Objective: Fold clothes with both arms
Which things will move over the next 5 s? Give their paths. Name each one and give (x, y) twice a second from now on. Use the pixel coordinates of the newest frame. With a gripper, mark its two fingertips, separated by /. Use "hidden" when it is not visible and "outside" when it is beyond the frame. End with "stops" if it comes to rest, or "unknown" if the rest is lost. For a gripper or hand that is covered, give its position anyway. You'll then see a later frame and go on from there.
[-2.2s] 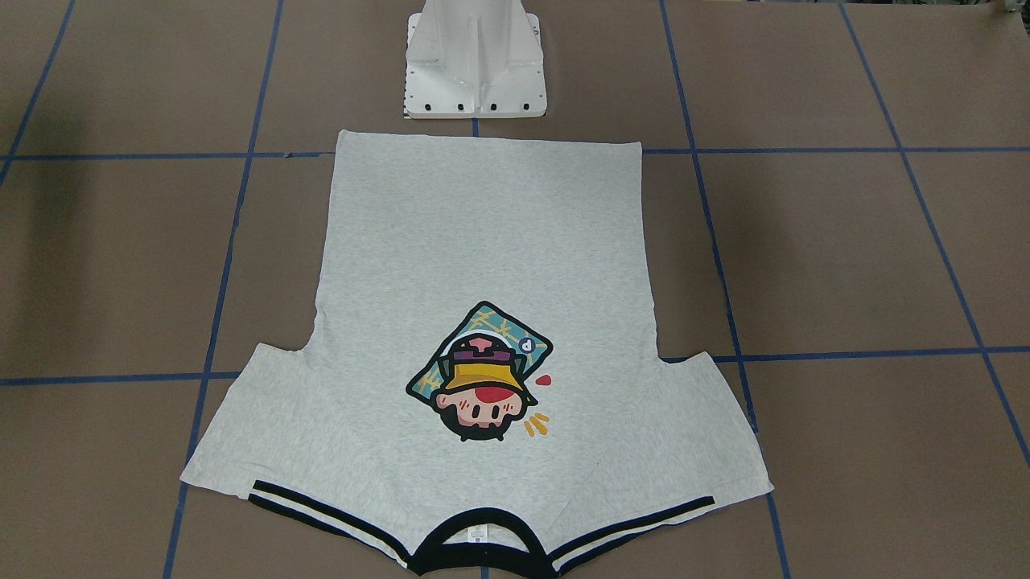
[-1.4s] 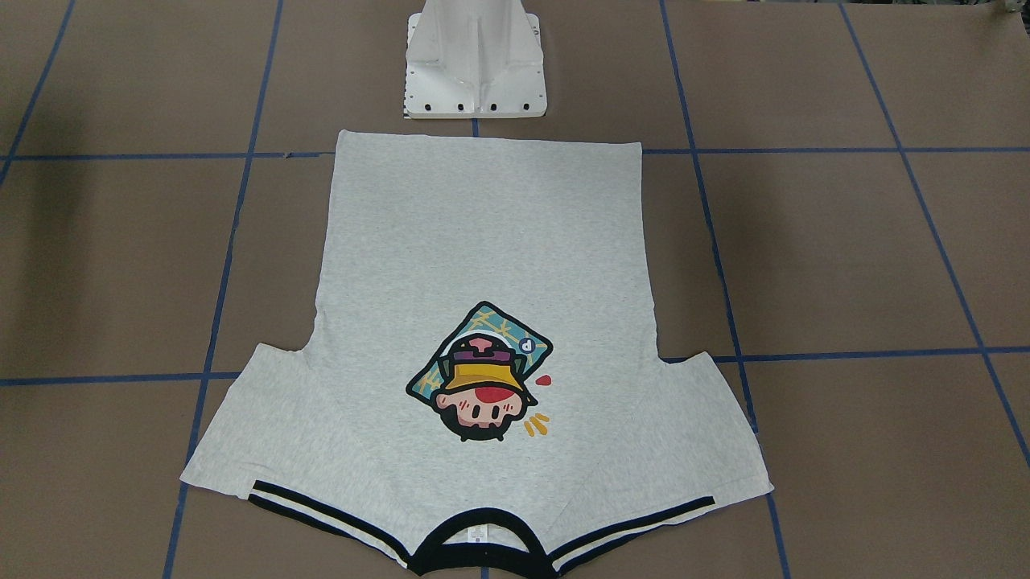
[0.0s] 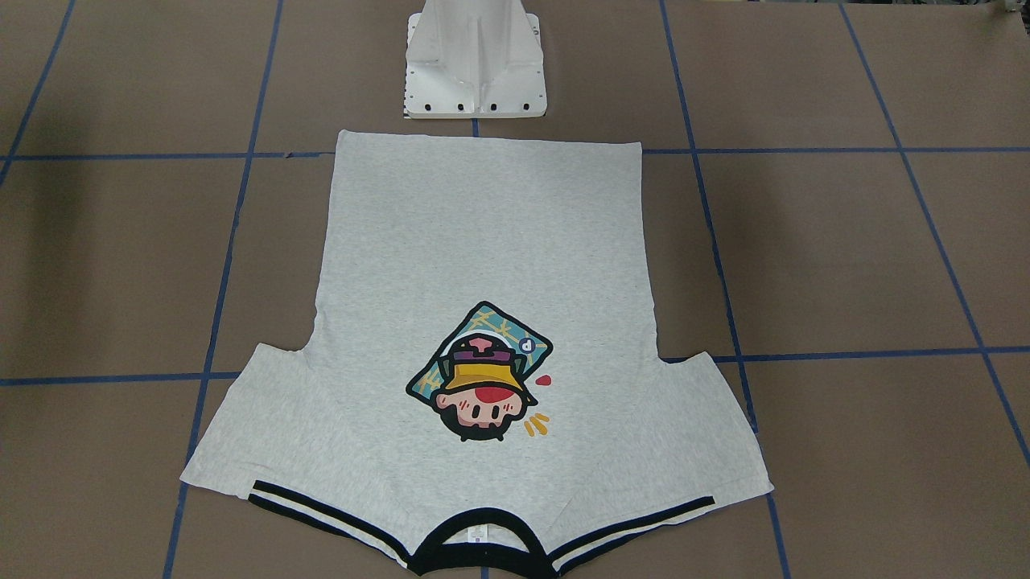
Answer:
robot's left gripper: outside outside outside outside outside outside/(1028, 269) outside/(1020, 275) stops
robot's right gripper: outside outside outside outside outside (61, 394)/outside (155, 469)/(94, 460) (200, 487)/(142, 476) (221, 483)/(171, 474) (208, 483)/(176, 476) (194, 483)/(194, 483)

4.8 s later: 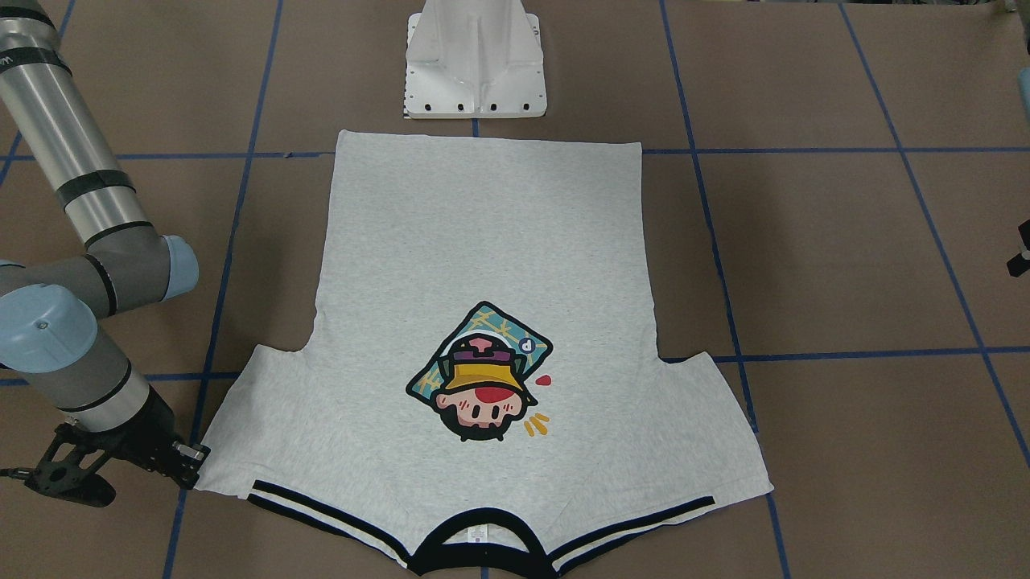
robot's left gripper: outside/(1013, 274) outside/(1011, 269) outside/(1010, 265) outside/(1009, 262) outside/(1009, 262) outside/(996, 269) (906, 313)/(843, 299) (821, 350)/(759, 340) (798, 432)/(743, 430) (787, 472)/(743, 473) (775, 482)/(747, 483)
robot's right gripper: (192, 482)/(191, 482) (244, 468)/(244, 468) (346, 461)/(346, 461) (348, 483)/(348, 483) (335, 496)/(333, 495) (346, 502)/(321, 493) (314, 454)/(256, 439) (179, 382)/(125, 376) (123, 342)/(70, 340) (115, 319)/(62, 320) (110, 312)/(57, 314)

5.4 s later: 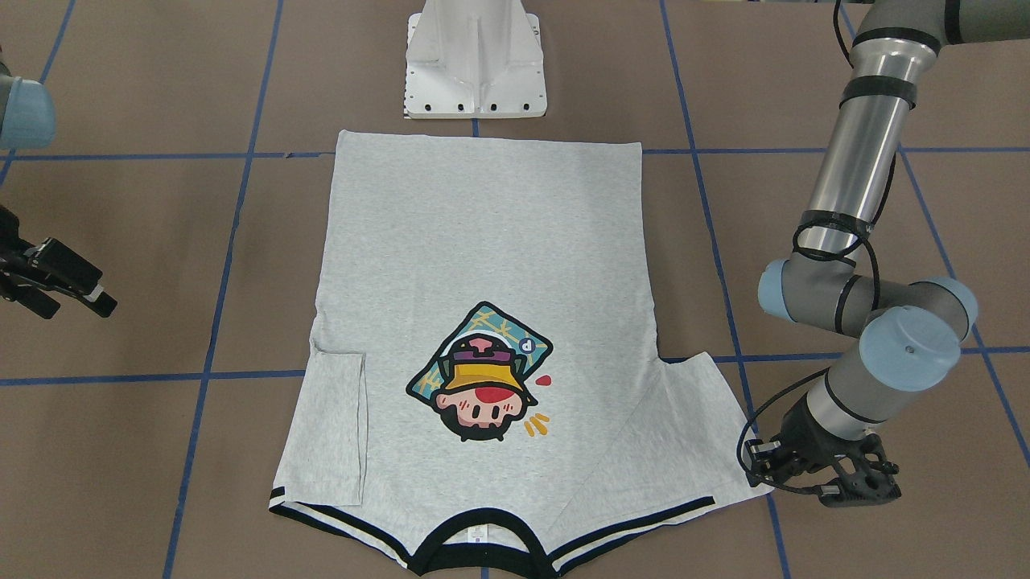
robot's left gripper: (770, 484)/(753, 484) (752, 484)/(751, 484) (656, 459)/(655, 459) (611, 484)/(610, 484) (612, 486)/(596, 488) (602, 445)/(567, 444) (612, 387)/(577, 383) (618, 384)/(582, 379) (623, 384)/(587, 379) stops
robot's right gripper: (110, 310)/(57, 312) (110, 310)/(57, 311) (98, 311)/(45, 311) (89, 309)/(36, 308) (91, 315)/(37, 313) (182, 312)/(131, 303) (305, 225)/(262, 211) (360, 152)/(323, 136) (364, 134)/(332, 117) (361, 139)/(330, 121) (359, 141)/(333, 127)

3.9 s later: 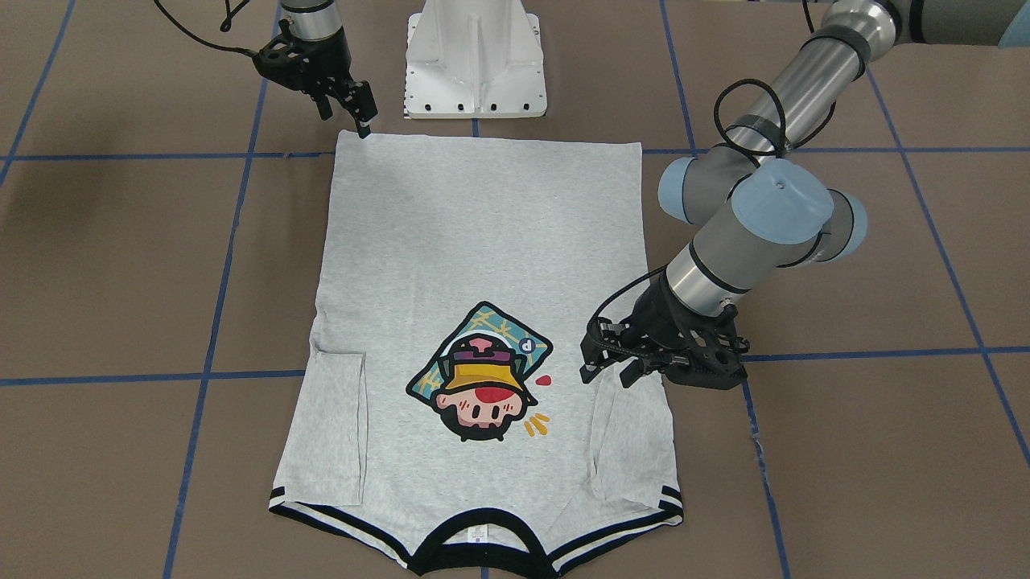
robot's left gripper: (621, 384)/(584, 379) (626, 384)/(589, 380) (628, 384)/(592, 380) (628, 383)/(591, 379) (625, 334)/(589, 329) (618, 201)/(585, 197) (641, 149)/(610, 149) (635, 127)/(607, 132) (630, 121)/(604, 128) (628, 124)/(602, 132) (628, 129)/(604, 136)
robot's right gripper: (365, 135)/(331, 118) (361, 137)/(329, 120) (360, 141)/(331, 125) (349, 137)/(344, 135) (347, 124)/(347, 124) (331, 116)/(330, 116) (326, 108)/(326, 108) stops

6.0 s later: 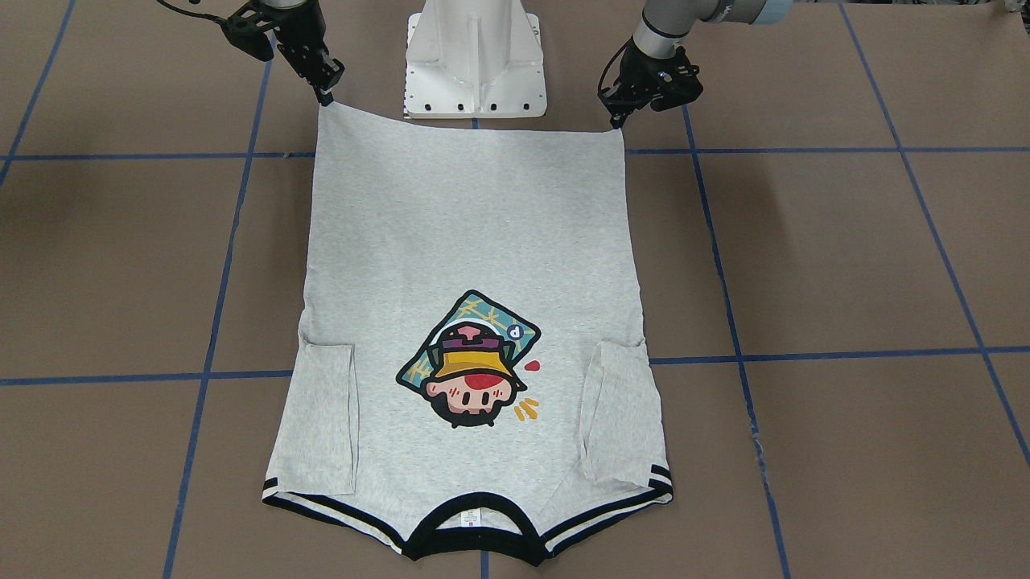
grey cartoon-print T-shirt: (470, 336) (468, 327) (465, 318) (464, 324) (467, 376) (472, 385) stops
robot's left gripper: (613, 129)/(613, 129) (600, 83)/(600, 83) (594, 54)/(594, 54) (604, 162)/(603, 162) (659, 312)/(658, 312) (684, 393)/(684, 393) (683, 435)/(683, 435) (686, 443)/(685, 444) (697, 445)/(678, 448) (698, 444)/(678, 447) (705, 447)/(686, 450)
robot's right gripper: (327, 104)/(327, 104) (309, 93)/(309, 93) (290, 89)/(289, 88) (291, 161)/(290, 161) (276, 265)/(275, 265) (271, 368)/(270, 367) (278, 413)/(278, 413) (279, 439)/(276, 437) (294, 447)/(263, 429) (294, 358)/(263, 340) (309, 321)/(280, 298)

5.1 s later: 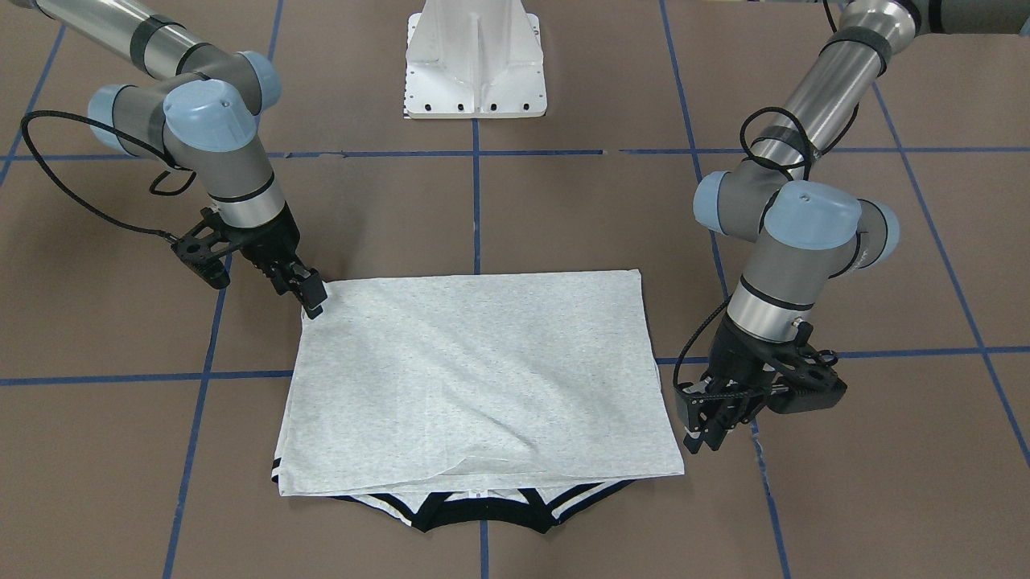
grey cartoon-print T-shirt: (476, 391) (476, 391) (476, 391) (473, 387) (458, 368) (435, 322) (411, 272) (401, 230) stops
robot's left gripper: (708, 449)/(688, 451) (706, 447)/(686, 450) (702, 444)/(682, 446) (702, 443)/(682, 446) (683, 424)/(663, 425) (669, 387)/(650, 386) (649, 344)/(631, 343) (611, 264)/(594, 266) (602, 215)/(565, 217) (586, 208)/(548, 219) (584, 211)/(551, 223)
robot's right gripper: (314, 316)/(285, 294) (325, 300)/(295, 279) (320, 290)/(301, 276) (310, 278)/(310, 278) (302, 223)/(301, 222) (315, 153)/(314, 153) (336, 111)/(335, 111) (348, 69)/(347, 68) (354, 59)/(344, 55) (338, 120)/(306, 98) (304, 164)/(271, 139)

